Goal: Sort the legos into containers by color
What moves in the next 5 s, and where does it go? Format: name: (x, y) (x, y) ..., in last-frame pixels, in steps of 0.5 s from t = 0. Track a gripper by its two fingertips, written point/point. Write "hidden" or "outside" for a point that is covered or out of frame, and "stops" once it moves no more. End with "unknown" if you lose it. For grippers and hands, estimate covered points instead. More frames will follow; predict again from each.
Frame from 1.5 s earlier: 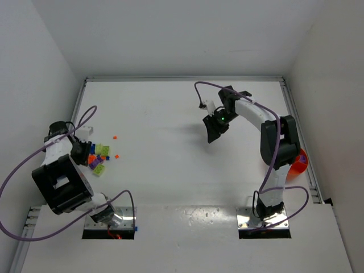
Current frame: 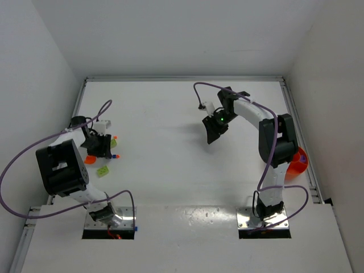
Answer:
purple lego brick: hidden (107, 153) (105, 154) (105, 150) (108, 141) (111, 131) (113, 115) (111, 106) (108, 104) (110, 107) (113, 111)
robot's left gripper: (104, 156)/(112, 157) (101, 151)/(114, 151) (103, 150)/(114, 151) (104, 152)/(112, 153) (104, 151)/(109, 152) (112, 123)/(116, 122) (115, 117)/(115, 114) (107, 101)/(105, 97) (104, 101)/(102, 96) (108, 106)/(105, 101) (113, 111)/(111, 106)
robot's right gripper: (208, 143)/(212, 139) (208, 143)/(212, 139) (208, 143)/(212, 139) (208, 143)/(212, 139) (208, 143)/(212, 139) (194, 134)/(196, 133) (163, 110)/(165, 112) (132, 99)/(133, 106) (121, 112)/(123, 118) (119, 111)/(122, 118) (119, 111)/(121, 116)

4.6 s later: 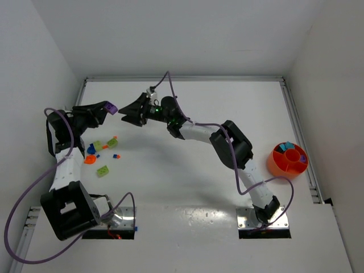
purple lego brick: (111, 108) (114, 111) (117, 113) (124, 121) (147, 128) (199, 127) (252, 126) (299, 132) (308, 142) hidden hidden
robot's left gripper: (108, 106)/(106, 101) (113, 111)/(111, 106) (115, 111)/(113, 106) (117, 113)/(115, 107) (113, 117)/(112, 101) (108, 94)/(122, 89) (120, 100)/(135, 101) (126, 99)/(139, 101) (127, 101)/(140, 103) stops
robot's right gripper: (119, 111)/(121, 118) (119, 111)/(120, 115) (119, 113)/(120, 117) (119, 116)/(119, 118) (142, 128)/(143, 130) (197, 123)/(199, 122) (259, 116)/(262, 113) (299, 134)/(302, 131) (313, 145)/(316, 142) (312, 152)/(315, 150) (308, 154)/(310, 152)

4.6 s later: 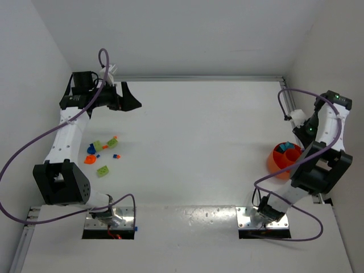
lime green lego brick: (113, 143) (113, 143) (113, 143) (113, 143) (113, 143) (113, 143) (113, 143) (113, 142) (117, 137) (139, 124) (158, 126)
robot's left gripper: (128, 102)/(141, 104) (128, 102)/(142, 104) (128, 104)/(141, 106) (128, 105)/(141, 106) (112, 100)/(129, 102) (96, 134)/(109, 140) (104, 138)/(111, 147) (109, 140)/(114, 147) (110, 140)/(113, 144) (143, 125)/(146, 129) (157, 127)/(160, 131)
robot's right gripper: (309, 154)/(312, 152) (307, 154)/(310, 152) (304, 151)/(307, 149) (301, 147)/(306, 144) (287, 121)/(291, 116) (225, 116)/(229, 113) (215, 122)/(218, 119) (213, 123)/(216, 121) (208, 125)/(211, 123) (184, 122)/(187, 123) (166, 118)/(170, 121)

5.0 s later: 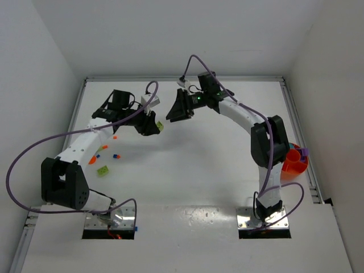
lime green lego brick: (159, 126) (160, 126) (161, 126) (207, 125) (257, 138) (282, 154) (282, 156) (282, 157) (280, 160) hidden hidden
robot's left gripper: (157, 127)/(160, 131) (158, 126)/(162, 130) (159, 126)/(162, 130) (153, 121)/(163, 133) (147, 117)/(158, 129) (138, 114)/(152, 122) (134, 114)/(148, 120) (127, 112)/(143, 117) (112, 114)/(129, 118) (83, 133)/(97, 135) (93, 146)/(105, 145)
robot's right gripper: (166, 118)/(170, 121) (161, 124)/(164, 127) (161, 126)/(162, 127) (186, 128)/(187, 127) (274, 131)/(276, 130) (285, 155)/(286, 153) (284, 154)/(285, 153) (283, 154)/(285, 153) (280, 146)/(286, 143) (239, 131)/(243, 129) (219, 131)/(222, 129)

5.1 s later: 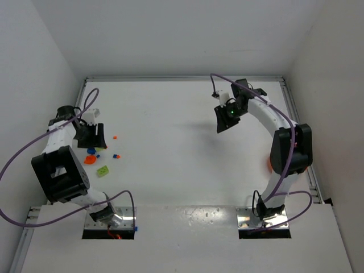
lime green lego brick: (102, 171) (102, 171) (102, 171) hidden (104, 170) (125, 153) (141, 141) (150, 134) (181, 129) (246, 131) (284, 148)
robot's left gripper: (94, 147)/(106, 147) (94, 171)/(103, 178) (93, 165)/(100, 175) (98, 169)/(105, 179) (100, 171)/(104, 175) (117, 149)/(121, 154) (146, 136)/(150, 141) (150, 133)/(153, 138) (146, 129)/(153, 139) (142, 124)/(154, 138) (140, 125)/(154, 134)
robot's right gripper: (218, 131)/(222, 130) (218, 137)/(221, 135) (217, 137)/(220, 136) (216, 138)/(220, 137) (216, 139)/(219, 137) (191, 134)/(193, 134) (159, 125)/(161, 127) (149, 129)/(152, 131) (166, 133)/(167, 133) (258, 120)/(259, 119) (286, 149)/(287, 149)

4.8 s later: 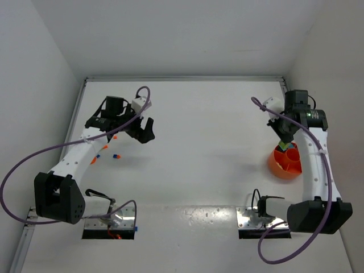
lime green lego brick: (284, 145) (284, 153) (281, 158) (278, 158) hidden hidden hidden hidden hidden hidden (278, 157)
lime green lego brick: (97, 146) (97, 146) (97, 146) (97, 146) (97, 146) (97, 146) (98, 146) (100, 147) (107, 136) (124, 127) (148, 132)
small orange lego piece: (105, 147) (105, 147) (105, 147) (105, 147) (105, 147) (105, 147) (105, 147) (107, 147) (110, 147) stops
robot's left gripper: (141, 126)/(154, 136) (137, 123)/(151, 132) (130, 122)/(145, 129) (105, 114)/(119, 119) (92, 132)/(104, 134) (91, 139)/(105, 139) (95, 143)/(108, 142) (96, 146)/(108, 146) (103, 147)/(109, 147) (131, 126)/(134, 130) (156, 135)/(158, 140)
robot's right gripper: (284, 139)/(285, 138) (284, 152)/(285, 151) (282, 152)/(285, 150) (268, 132)/(273, 129) (231, 129)/(235, 126) (222, 128)/(226, 125) (220, 130)/(224, 127) (219, 130)/(223, 127) (213, 131)/(217, 129) (183, 128)/(186, 128) (163, 124)/(167, 127)

